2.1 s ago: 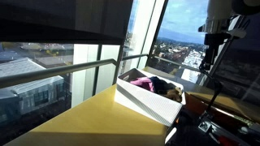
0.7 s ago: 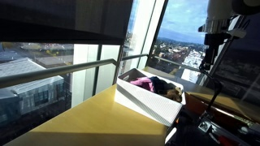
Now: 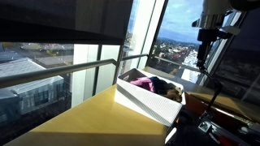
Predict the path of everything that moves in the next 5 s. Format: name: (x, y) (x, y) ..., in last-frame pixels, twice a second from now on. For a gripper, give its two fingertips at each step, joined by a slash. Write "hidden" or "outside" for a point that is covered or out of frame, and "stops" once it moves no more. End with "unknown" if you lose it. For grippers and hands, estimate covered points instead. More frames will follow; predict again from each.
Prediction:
pink garment: (143, 84) (143, 84) (143, 84) (143, 84) (142, 85) (143, 80) (144, 75) (144, 67) (140, 33) (112, 15) (76, 3)
dark teal garment: (158, 85) (158, 85) (158, 85) (158, 86) (158, 88) (161, 83) (164, 79) (166, 74) (164, 55) (158, 48) (151, 47)
gripper: (202, 62)/(199, 67) (174, 53)/(170, 57) (161, 63)/(156, 65) (156, 81)/(151, 83) (154, 94)/(149, 97) (154, 95)/(152, 97) (159, 84)/(159, 84) (165, 56)/(165, 56) (168, 17)/(168, 17) outside outside

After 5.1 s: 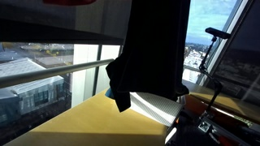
pink garment: (71, 1) hidden hidden hidden (50, 16) (51, 39) (99, 65) (113, 98) (120, 124) (118, 121) (112, 118)
dark teal garment: (150, 47) (138, 42) (125, 49) (114, 62) (113, 70) (112, 84) (121, 99) (126, 109) (128, 116) (128, 115) (129, 113)
gripper: outside outside outside outside outside outside (121, 39)/(121, 39) (132, 73)/(132, 74) (140, 107)/(141, 107) (137, 101)/(137, 101) (128, 85)/(128, 87)

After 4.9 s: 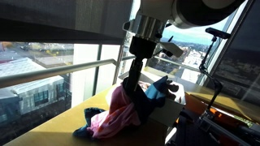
pink garment: (115, 115) (104, 125) stops
gripper: (130, 89)/(129, 90) (134, 71)/(131, 75) (156, 67)/(152, 72) (167, 75)/(164, 80) (176, 77)/(174, 82) (186, 73)/(189, 78) (183, 81)/(193, 91) (173, 77)/(185, 90) (162, 70)/(171, 82) (163, 78)/(171, 86) (164, 81)/(170, 87)

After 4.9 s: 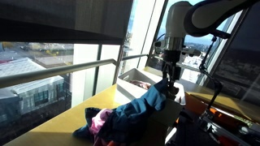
dark teal garment: (127, 116) (127, 116) (127, 116) (127, 116) (127, 116) (127, 116) (127, 116) (126, 115) (126, 115) (122, 119) (121, 121)
brown plush toy: (170, 92) (169, 92) (169, 92) (169, 93) (169, 93) (169, 94) (168, 94) (166, 91) (165, 83) (162, 77) (157, 82)
gripper: (164, 81)/(171, 87) (168, 85)/(170, 88) (169, 87)/(169, 87) (166, 87)/(170, 91) (165, 86)/(173, 92) (166, 88)/(174, 95) (165, 93)/(171, 99) (167, 95)/(168, 96) (165, 81)/(166, 81) (164, 71)/(164, 72) (160, 82)/(162, 83)

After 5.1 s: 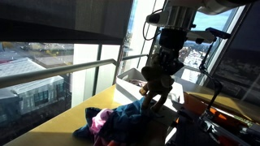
brown plush toy: (156, 83) (141, 89) (117, 116) (112, 139) stops
lavender checkered garment: (156, 92) (156, 92) (156, 92) (156, 92) (156, 92) (156, 92) (156, 92) (157, 93) (157, 92) (153, 86) (151, 72)
pale peach garment: (139, 84) (139, 84) (139, 84) (139, 84) (139, 84) (139, 84) (139, 84) (139, 86) (141, 85) (144, 76) (147, 55)
gripper: (159, 82)/(160, 83) (145, 88)/(146, 89) (133, 87)/(138, 93) (135, 61)/(140, 68) (153, 64)/(155, 70) (149, 66)/(149, 72) (142, 82)/(141, 87) (143, 99)/(142, 104) (150, 97)/(149, 99) (154, 81)/(154, 81) (155, 54)/(155, 54)

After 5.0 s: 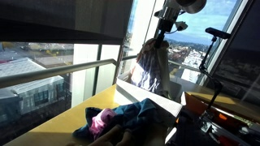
lavender checkered garment: (151, 72) (144, 44) (143, 37) (139, 58) (145, 83) (139, 107) (135, 111) (125, 106) (115, 101) (115, 117) (112, 124)
pale peach garment: (147, 55) (140, 16) (127, 2) (127, 7) (142, 31) (139, 61) (135, 67) (124, 58) (113, 49) (122, 74) (124, 89)
gripper: (155, 54)/(155, 54) (155, 14)/(155, 14) outside outside (159, 34)/(159, 34) (156, 65)/(156, 65) (150, 69)/(150, 69) (119, 63)/(119, 63) (121, 55)/(121, 55) (129, 78)/(129, 78) (135, 87)/(136, 91)

